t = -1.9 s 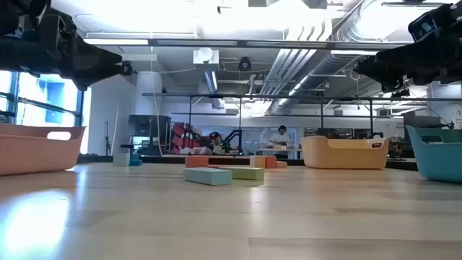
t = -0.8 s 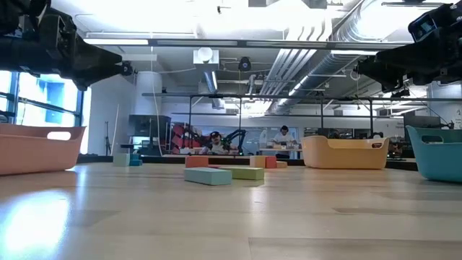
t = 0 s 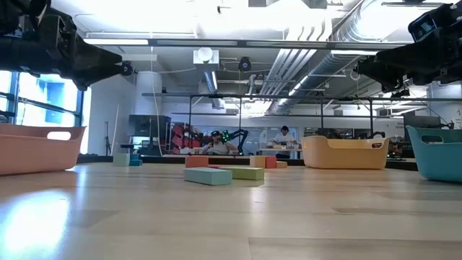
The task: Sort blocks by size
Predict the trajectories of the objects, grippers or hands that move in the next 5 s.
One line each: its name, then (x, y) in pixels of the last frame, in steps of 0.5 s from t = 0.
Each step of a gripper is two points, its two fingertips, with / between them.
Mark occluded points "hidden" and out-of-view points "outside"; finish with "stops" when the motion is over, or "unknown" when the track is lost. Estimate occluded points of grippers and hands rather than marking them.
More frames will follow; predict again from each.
robot's right gripper: (376, 59)/(359, 70) (376, 59)/(359, 70) (376, 59)/(359, 70) (376, 59)/(359, 70) (376, 52)/(359, 64) outside outside/(364, 6) (325, 22)/(324, 23) (319, 15)/(318, 17) (431, 36)/(395, 69) (361, 130)/(337, 127)

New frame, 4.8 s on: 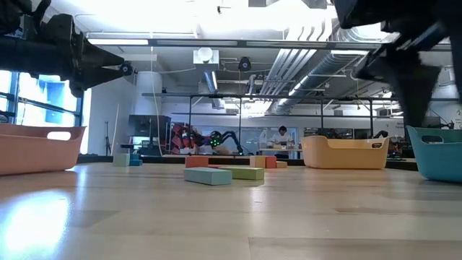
green rectangular block: (241, 173) (241, 173) (243, 173) (256, 163) (314, 131) (449, 121) hidden hidden hidden hidden hidden
robot's right gripper: outside/(413, 126) (274, 149)/(272, 144) (237, 157)/(242, 155) (243, 180)/(247, 178) (312, 110)/(315, 112) outside outside outside outside (414, 107)/(444, 105) (382, 143)/(405, 147)

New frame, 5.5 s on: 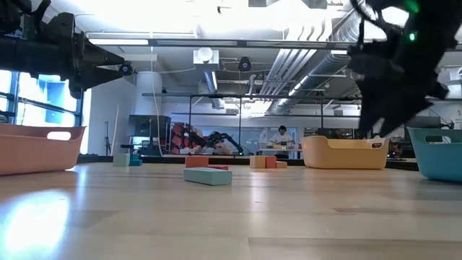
teal basket: (439, 155) (439, 155) (437, 155) (434, 155) (430, 156) (427, 156) stops
robot's left gripper: (123, 74)/(124, 63) (123, 74)/(124, 63) (123, 74)/(124, 63) (123, 74)/(124, 63) (123, 74)/(124, 63) (123, 74)/(124, 63) (123, 74)/(124, 63) (120, 77)/(124, 67) (122, 61)/(124, 51) (113, 43)/(120, 43) (101, 40)/(111, 43)
robot's right gripper: (361, 132)/(381, 135) (427, 104)/(451, 109) (455, 156)/outside (427, 169)/(437, 168) (402, 165)/(405, 164) (389, 162)/(392, 161) (381, 156)/(396, 154) (358, 116)/(371, 120) (286, 70)/(292, 75) (241, 93)/(244, 92) (222, 86)/(228, 86)

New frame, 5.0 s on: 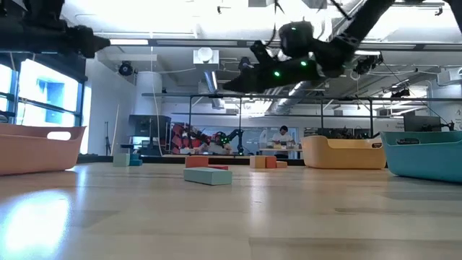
long orange block: hidden hidden hidden hidden hidden hidden hidden (55, 169) (55, 169) (54, 169) (49, 142)
robot's left gripper: (101, 40)/(111, 43) (117, 52)/(125, 51) (153, 17)/(150, 13) (55, 56)/(48, 50) outside outside outside (91, 108)/(86, 110) (79, 117)/(79, 116) (58, 158)/(61, 158) (62, 175)/(56, 179)
robot's right gripper: (222, 86)/(228, 86) (208, 103)/(213, 104) (203, 83)/(208, 83) (211, 86)/(215, 84) (210, 84)/(214, 82) (214, 91)/(218, 88) (214, 91)/(217, 88) (221, 100)/(224, 97) stops

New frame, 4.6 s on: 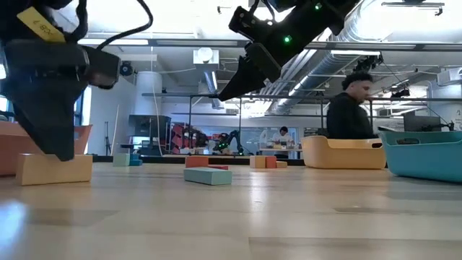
long orange block: (54, 169) (47, 136) (40, 102) (36, 82) hidden hidden hidden hidden hidden hidden hidden
robot's left gripper: (62, 165)/(66, 161) (60, 174)/(49, 181) (98, 115)/(95, 116) (11, 126)/(6, 129) (20, 155)/(19, 162) (91, 98)/(100, 96) (182, 57)/(188, 45) (200, 87)/(209, 82) (195, 92)/(204, 89) (201, 88)/(209, 84) (202, 86)/(211, 81)
robot's right gripper: (220, 98)/(223, 95) (221, 99)/(224, 96) (233, 104)/(235, 99) (235, 103)/(237, 98) (232, 100)/(235, 96) (246, 102)/(248, 97) (263, 106)/(271, 106) (242, 136)/(250, 132) (250, 158)/(257, 156) (249, 147)/(251, 143) (244, 149)/(242, 149)

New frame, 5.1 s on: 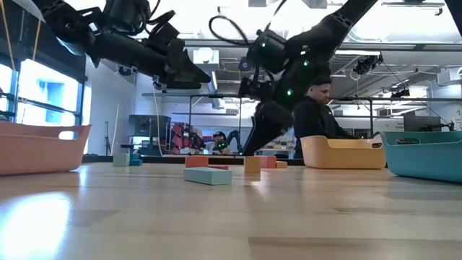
small yellow block: (252, 165) (252, 165) (283, 134) (320, 139) hidden hidden hidden hidden hidden hidden hidden
robot's left gripper: (202, 86)/(211, 81) (202, 88)/(210, 83) (203, 89)/(211, 84) (203, 90)/(210, 87) (203, 91)/(210, 88) (203, 92)/(210, 88) (201, 93)/(209, 89) (204, 87)/(211, 84) (206, 78)/(214, 74) (210, 73)/(217, 65) (210, 73)/(216, 61)
robot's right gripper: (245, 155)/(244, 152) (246, 172)/(247, 170) (277, 138)/(278, 137) (324, 144)/(331, 142) (326, 153)/(330, 152) (327, 152)/(333, 150) (315, 127)/(325, 124) (280, 116)/(286, 112) (261, 105)/(262, 108) (249, 130)/(250, 134) (210, 174)/(222, 171)

